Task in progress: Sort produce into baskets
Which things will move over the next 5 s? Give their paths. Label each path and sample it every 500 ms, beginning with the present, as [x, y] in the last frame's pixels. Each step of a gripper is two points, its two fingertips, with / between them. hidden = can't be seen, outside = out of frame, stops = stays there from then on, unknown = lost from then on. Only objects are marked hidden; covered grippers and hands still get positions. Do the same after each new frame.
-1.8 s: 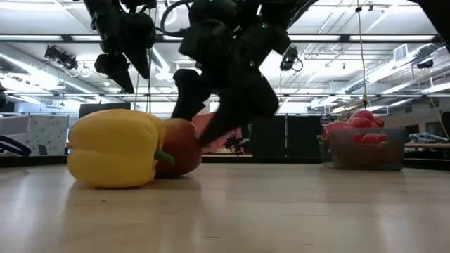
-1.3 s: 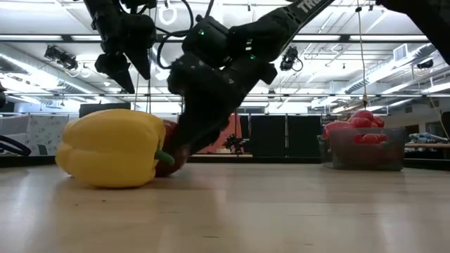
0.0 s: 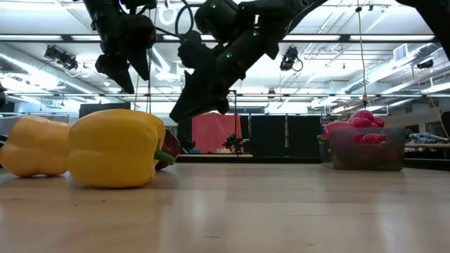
robot's left gripper: [133, 93]/[147, 80] [166, 109]/[156, 104] [169, 147]/[160, 150] [160, 117]/[164, 120] [133, 112]/[142, 117] [124, 117]/[137, 121] [133, 112]/[131, 104] [118, 121]/[88, 108] [120, 142]/[81, 136] [137, 141]/[122, 144] [137, 114]/[140, 114]
robot's right gripper: [172, 118]/[176, 121] [209, 135]/[220, 146] [231, 130]/[240, 142] [238, 134]/[248, 144] [237, 132]/[247, 143] [237, 133]/[248, 144] [241, 134]/[251, 145] [255, 140]/[262, 147] [253, 140]/[261, 147] [246, 138]/[257, 146] [238, 136]/[251, 145]

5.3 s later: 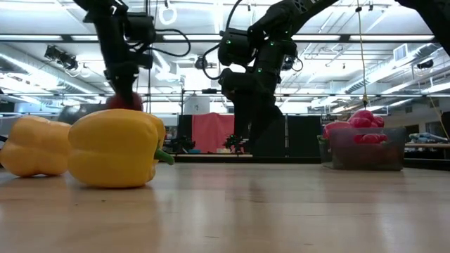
orange-yellow bell pepper: [37, 146] [37, 146] [37, 146] [37, 146] [37, 146] [37, 146] [37, 146] [37, 146] [37, 146] [34, 141] [29, 132]
red-yellow pomegranate: [124, 108] [120, 96] [105, 96] [87, 112] [94, 120] [108, 115] [99, 126] stops
robot's left gripper: [129, 105]/[131, 107] [133, 106]/[138, 105] [87, 97]/[101, 103] [83, 108]/[98, 121] [97, 117]/[120, 124] [104, 111]/[124, 117] [105, 108]/[122, 115] [134, 70]/[140, 57] [109, 80]/[119, 57] [68, 121]/[65, 114] [47, 154]/[37, 154]
robot's right gripper: [237, 136]/[251, 145] [238, 136]/[251, 145] [236, 136]/[248, 144] [236, 136]/[247, 144] [244, 140]/[254, 145] [245, 140]/[255, 145] [244, 139]/[255, 145] [219, 73]/[229, 93] [246, 27]/[248, 66] [230, 42]/[242, 79] [234, 43]/[249, 85]

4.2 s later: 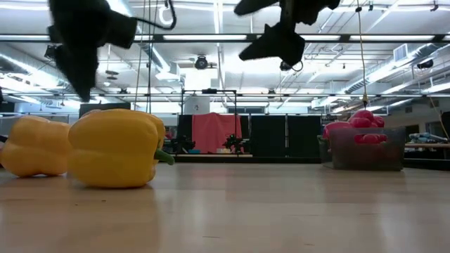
orange-yellow bell pepper: [37, 146] [32, 138] [27, 129] [25, 124] hidden hidden hidden hidden hidden hidden hidden
robot's left gripper: [89, 101]/[94, 86] [60, 135]/[54, 128] [44, 158]/[35, 160] [48, 93]/[36, 84] outside outside outside [4, 50]/outside [120, 77]/[74, 44] [135, 147]/[100, 142] [100, 101]/[80, 88]
robot's right gripper: [238, 17]/[242, 58] [233, 46]/[248, 85] [233, 44]/[249, 85] [230, 44]/[247, 85] [211, 26]/[230, 69] [211, 18]/[234, 72] [217, 21]/[241, 75] [215, 20]/[240, 72] [245, 39]/[267, 87] [273, 47]/[294, 97] [275, 59]/[297, 101]

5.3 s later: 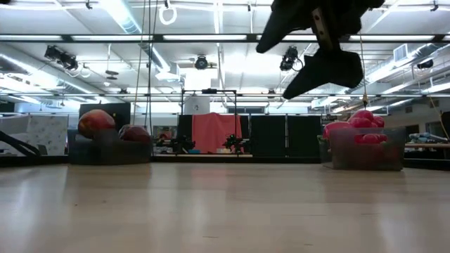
robot's left gripper: outside outside outside outside outside outside [26, 59]/[3, 25] [103, 96]/[108, 94] [171, 124]/[181, 123] [151, 150]/[159, 153] [141, 148]/[151, 151]
robot's right gripper: [262, 55]/[287, 98] [238, 52]/[265, 97] [328, 101]/[353, 117] [390, 156]/[400, 151] [379, 144]/[387, 138] [308, 122]/[318, 125] [327, 148]/[334, 146] [301, 121]/[307, 122] [284, 102]/[290, 105] [287, 102]/[293, 104] [288, 102]/[294, 104]

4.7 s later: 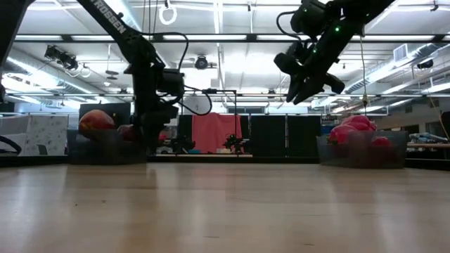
dark red fruit: [131, 139] [127, 139] [124, 139] stops
robot's left gripper: [145, 149]/[152, 153] [146, 142]/[156, 145] [196, 101]/[205, 98] [236, 24]/[236, 23] outside outside outside outside [155, 8]/[155, 8] [133, 27]/[133, 27] [122, 41]/[122, 41]
robot's right gripper: [287, 102]/[294, 104] [287, 102]/[294, 104] [276, 94]/[281, 98] outside outside outside outside [279, 2]/[279, 2] outside [334, 21]/[334, 21] [344, 39]/[344, 39]

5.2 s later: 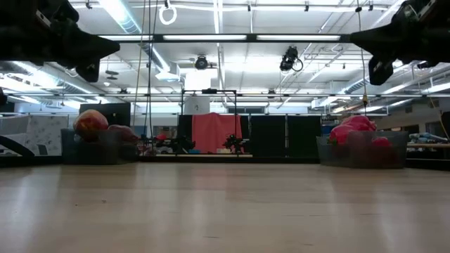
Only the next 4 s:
robot's left gripper: [117, 44]/[117, 44] [109, 53]/[109, 53] [112, 63]/[112, 63] [113, 61]/[112, 61] [113, 50]/[113, 50] stops
robot's right gripper: [349, 39]/[349, 39] [354, 47]/[354, 47] [359, 66]/[359, 66] stops

